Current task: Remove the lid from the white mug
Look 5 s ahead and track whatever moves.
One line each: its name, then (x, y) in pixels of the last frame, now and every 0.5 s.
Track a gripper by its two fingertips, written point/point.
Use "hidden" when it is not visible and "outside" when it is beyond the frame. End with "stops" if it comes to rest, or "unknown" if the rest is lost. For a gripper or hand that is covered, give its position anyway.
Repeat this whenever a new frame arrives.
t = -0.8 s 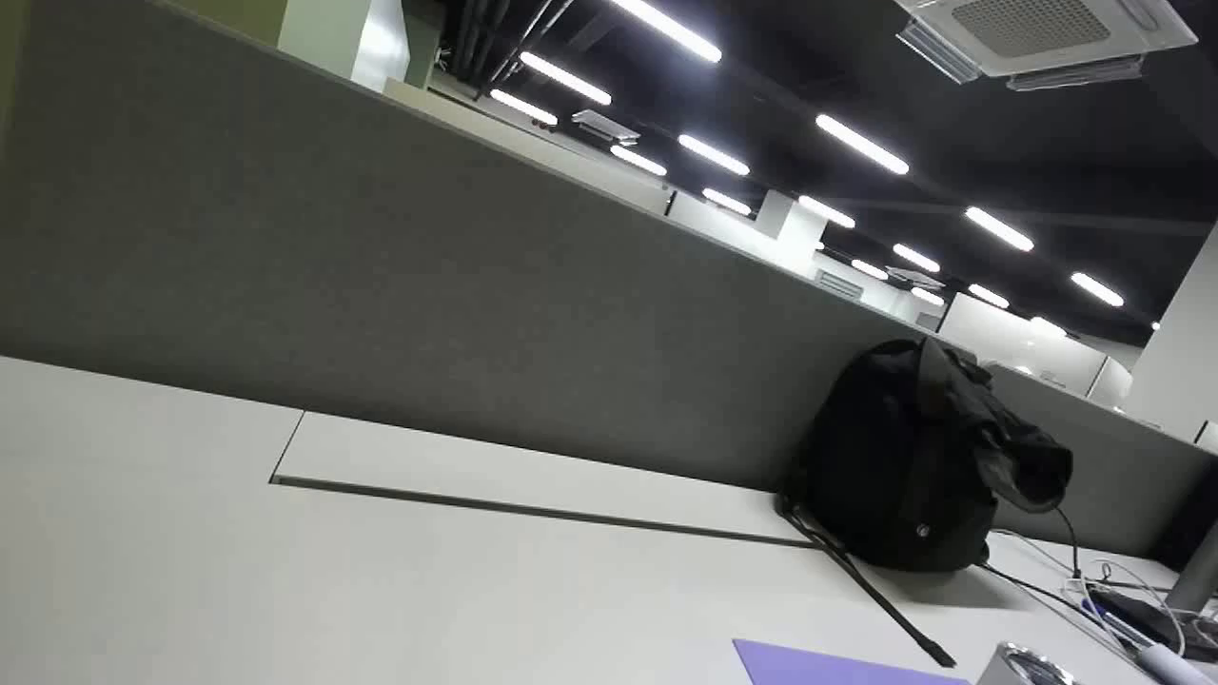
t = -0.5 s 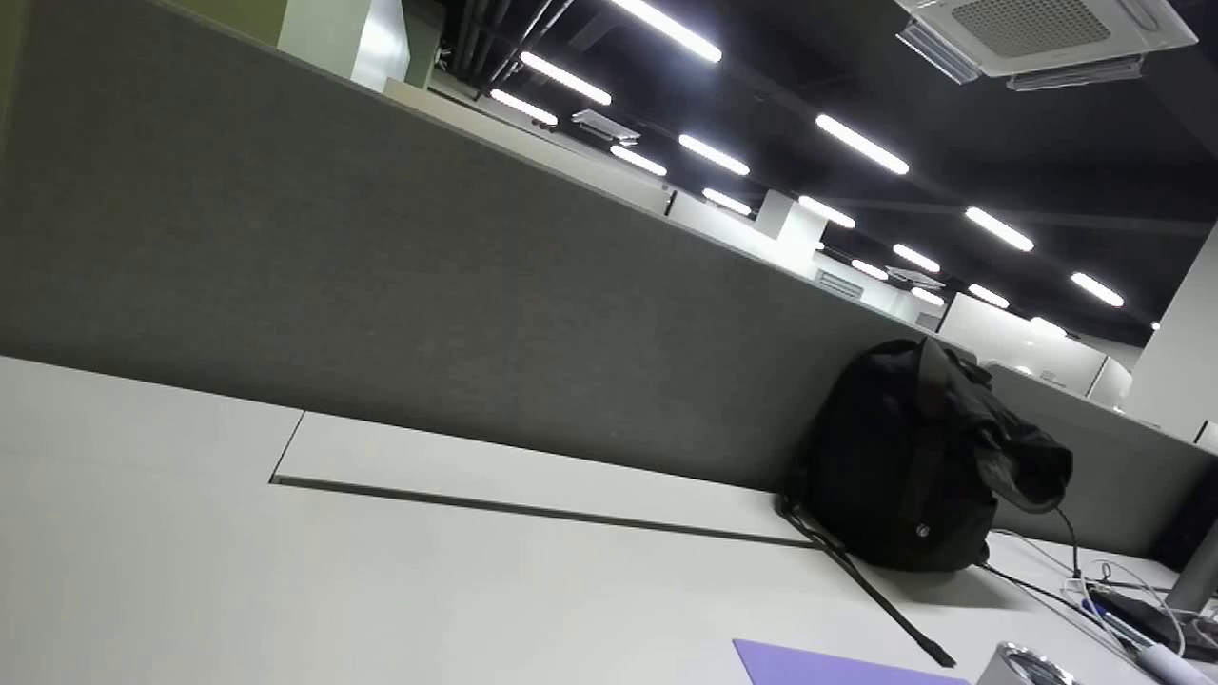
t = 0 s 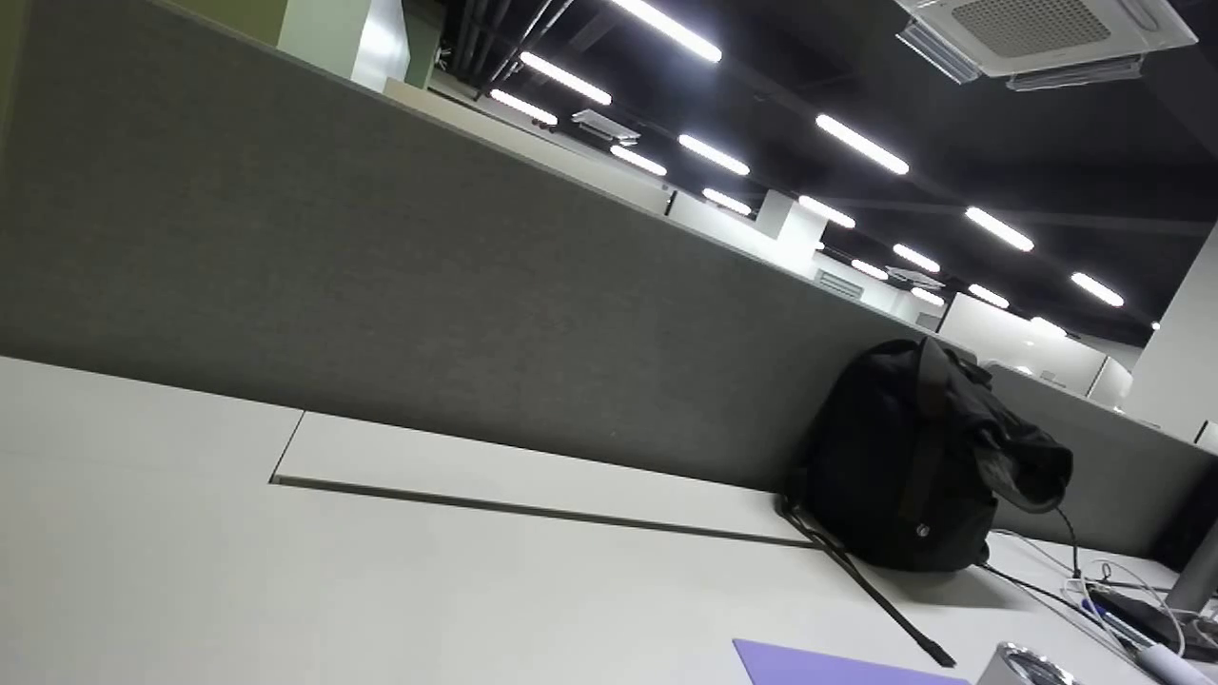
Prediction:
gripper: outside outside/(1167, 485) (1141, 564)/(1123, 573) (1136, 565)/(1135, 565) (1136, 564)/(1135, 565) (1125, 576)/(1124, 577) (1101, 619)/(1101, 619) (1074, 651)/(1073, 652) (1050, 670)/(1050, 670) (1038, 673)/(1037, 674) (1040, 683)/(1040, 683)

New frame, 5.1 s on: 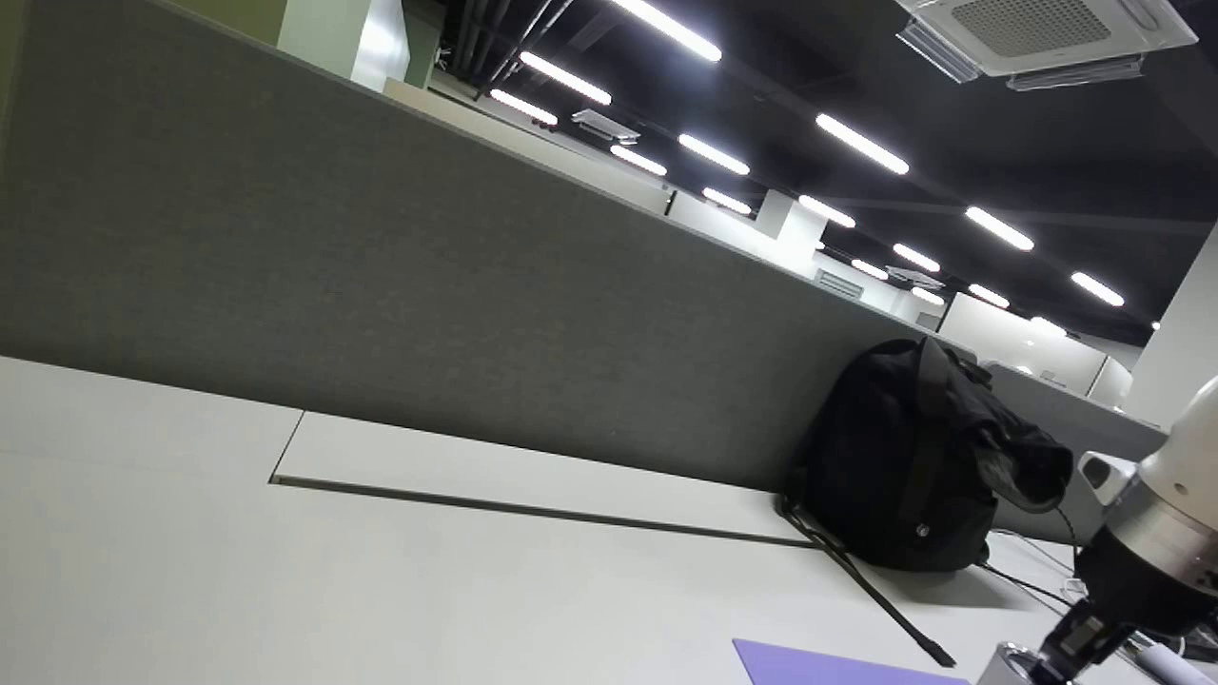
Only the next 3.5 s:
gripper: (1042, 683)/(1041, 683) (1055, 672)/(1054, 672) (1014, 613)/(1013, 613) (1003, 623)/(1002, 623) (1067, 566)/(1067, 566) (1164, 536)/(1153, 537) (1190, 532)/(1167, 541) (1194, 532)/(1169, 544)

